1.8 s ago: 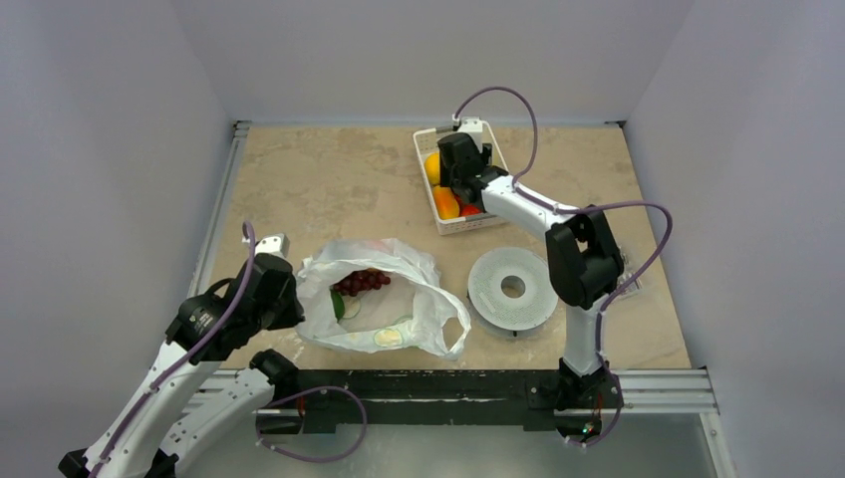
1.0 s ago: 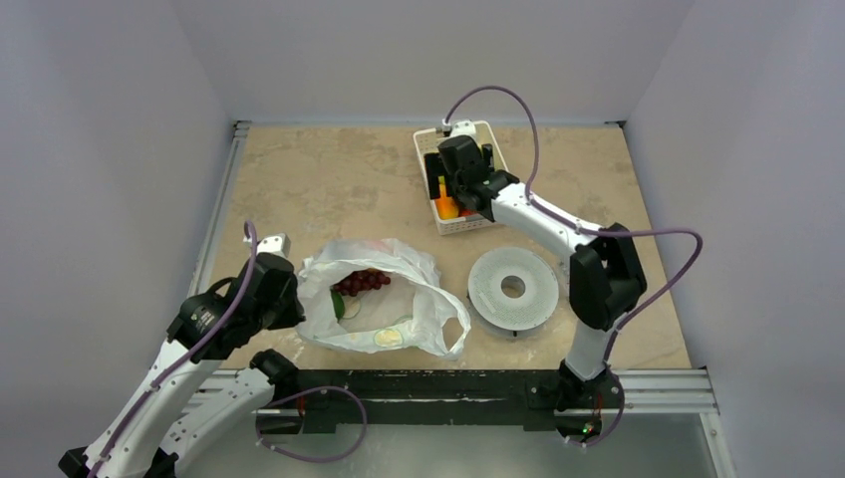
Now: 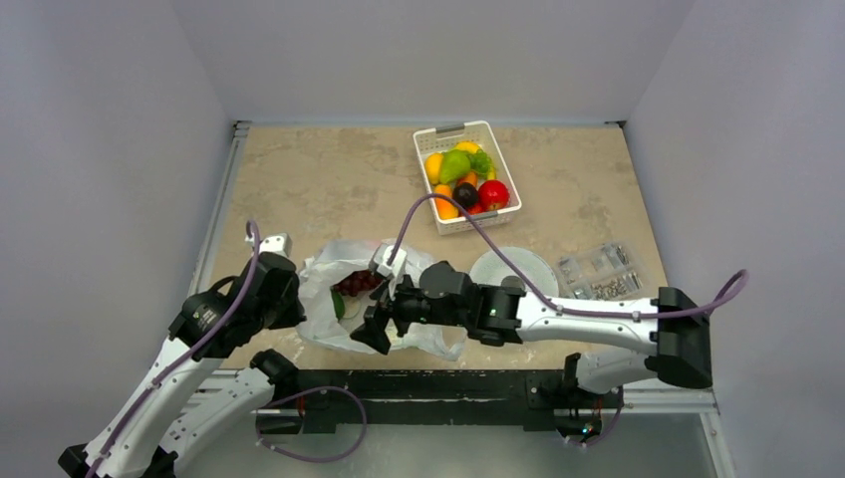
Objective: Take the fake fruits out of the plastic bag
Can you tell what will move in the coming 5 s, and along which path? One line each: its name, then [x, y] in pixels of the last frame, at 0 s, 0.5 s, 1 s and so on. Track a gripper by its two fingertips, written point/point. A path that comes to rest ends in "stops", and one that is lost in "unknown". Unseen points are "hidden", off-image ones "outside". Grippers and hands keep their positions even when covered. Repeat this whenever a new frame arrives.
white plastic bag: [379, 298] [377, 298] [375, 299] [376, 297] [375, 295] [373, 301] [372, 312] [371, 322] stops
bunch of dark red grapes: [362, 280] [362, 280] hidden hidden [364, 279] hidden [358, 288] [355, 297] [346, 292] [354, 239] [378, 178]
robot's right gripper: [352, 332]/[370, 296] [350, 317]/[366, 301] [338, 297]/[361, 276] [336, 300]/[358, 279] [346, 300]/[353, 292] [348, 292]/[349, 291] [358, 291]/[359, 290] [359, 293]/[360, 292] [348, 292]/[349, 290] [346, 237]/[347, 236] [380, 172]/[381, 172]

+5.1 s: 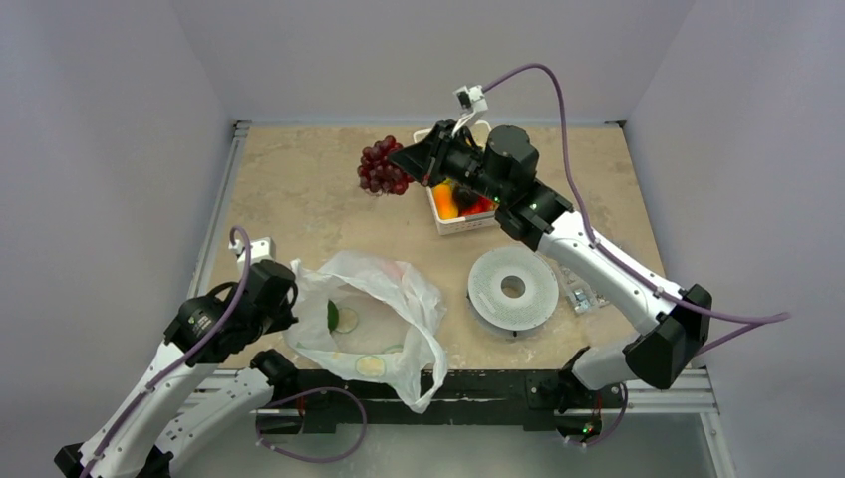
bunch of dark red grapes: [384, 166] [454, 138] [464, 136] [472, 140] [476, 144] stops
robot's right gripper: [390, 155]/[391, 155] [451, 127]/[452, 127] [459, 123]/[460, 124] [468, 154]/[470, 154] [454, 161]/[486, 161] [408, 206]/[443, 189] [356, 320]/[364, 300] [356, 334]/[365, 316] [365, 305]/[378, 279] [372, 299]/[385, 269] [375, 279]/[390, 257]

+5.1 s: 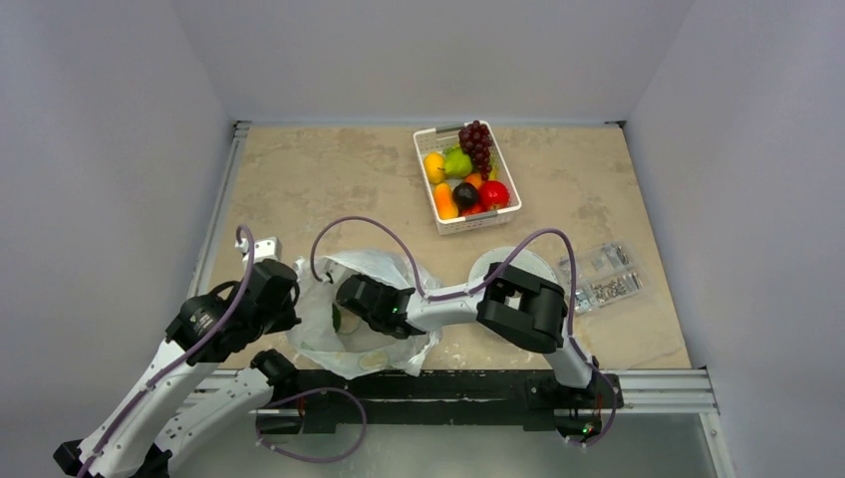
white plastic bag: [364, 314] [363, 315] [366, 318] [366, 306] [370, 313] [372, 312] [378, 298] [380, 289] stops
orange-pink peach: hidden hidden hidden [345, 285] [349, 262] hidden hidden hidden hidden hidden [473, 165]
dark green avocado: [331, 317] [329, 318] [331, 316] [342, 311] [337, 309] [335, 308] [334, 295] [374, 263] [389, 252] stops
robot's left gripper: [292, 311]/[293, 311] [294, 311]/[295, 311] [294, 311]/[295, 310] [294, 310]/[295, 310] [293, 310]/[294, 310] [292, 310]/[293, 310] [307, 260]/[308, 260] [320, 260]/[321, 260] stops
robot's right gripper: [374, 279]/[389, 257] [360, 290]/[377, 267] [347, 314]/[366, 288] [341, 306]/[360, 278] [339, 274]/[359, 249] [400, 169]/[432, 162] [435, 168]/[464, 163] [436, 154]/[465, 150] [456, 159]/[484, 157] [452, 174]/[490, 168] [379, 244]/[407, 216]

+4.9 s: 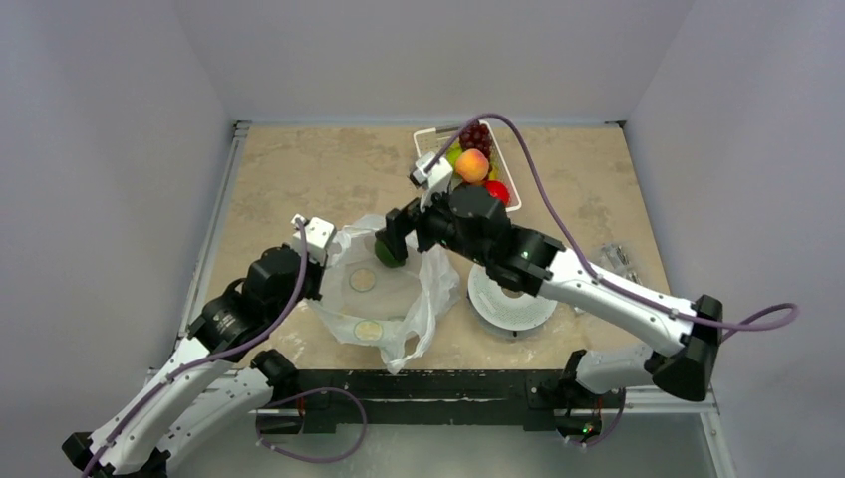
white plastic bag: [383, 289] [380, 292] [378, 294] [379, 294] [376, 286] [372, 271] [367, 256] [362, 256] [351, 253] [341, 249] [347, 254]
dark green avocado: [388, 252] hidden hidden hidden hidden hidden [337, 254] [335, 245] [333, 232] [331, 218] [364, 195]
robot's left gripper: [323, 262]/[324, 262] [320, 263]/[321, 264] [318, 264]/[319, 264] [314, 263]/[315, 263] [313, 261]/[314, 261] [294, 254]/[295, 254] [267, 250]/[268, 251] [247, 256]/[248, 256] [247, 257]/[250, 256] [245, 257]/[248, 257] [226, 272]/[276, 258]
robot's right gripper: [378, 230]/[412, 203] [367, 302]/[383, 277] [366, 277]/[391, 256] [368, 268]/[396, 249] [372, 258]/[385, 250] [355, 260]/[370, 248] [339, 267]/[354, 253] [339, 253]/[354, 239] [329, 219]/[343, 207] [314, 234]/[326, 225] [408, 166]/[425, 160]

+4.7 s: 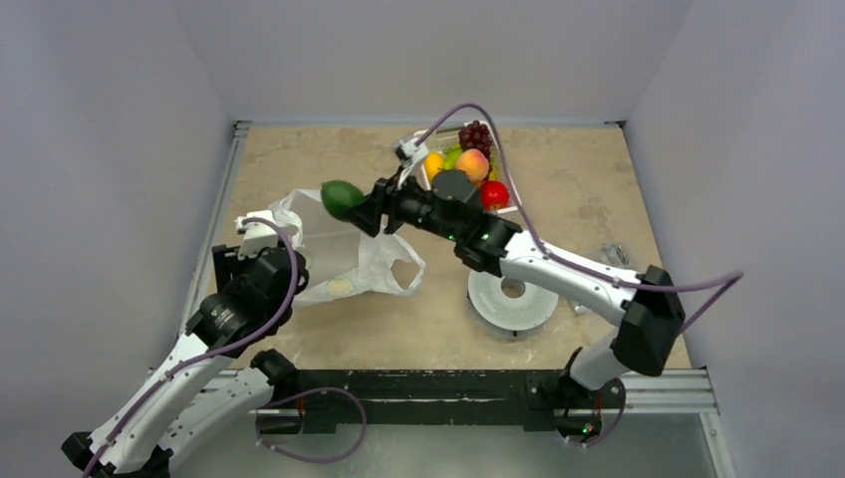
white plastic bag: [339, 247] [354, 261] [369, 275] [376, 281] [367, 269] [364, 272] stops
dark green avocado: [343, 201] [382, 190] [420, 180] [445, 173] [441, 173] [441, 173] [436, 166] stops
robot's left gripper: [224, 262]/[263, 256] [251, 303]/[290, 286] [303, 316]/[330, 309] [244, 201]/[288, 194] [319, 317]/[351, 298] [336, 339]/[362, 315] [280, 325]/[305, 323] [190, 314]/[227, 309] [186, 313]/[229, 304] [175, 310]/[218, 303] [169, 303]/[213, 294]
robot's right gripper: [345, 210]/[359, 200] [441, 157]/[460, 155] [446, 184]/[464, 182] [443, 182]/[460, 180] [439, 180]/[456, 178] [440, 181]/[457, 179] [437, 177]/[454, 176] [429, 162]/[446, 160] [421, 171]/[456, 164] [457, 164]/[501, 155] [562, 187]/[608, 181]

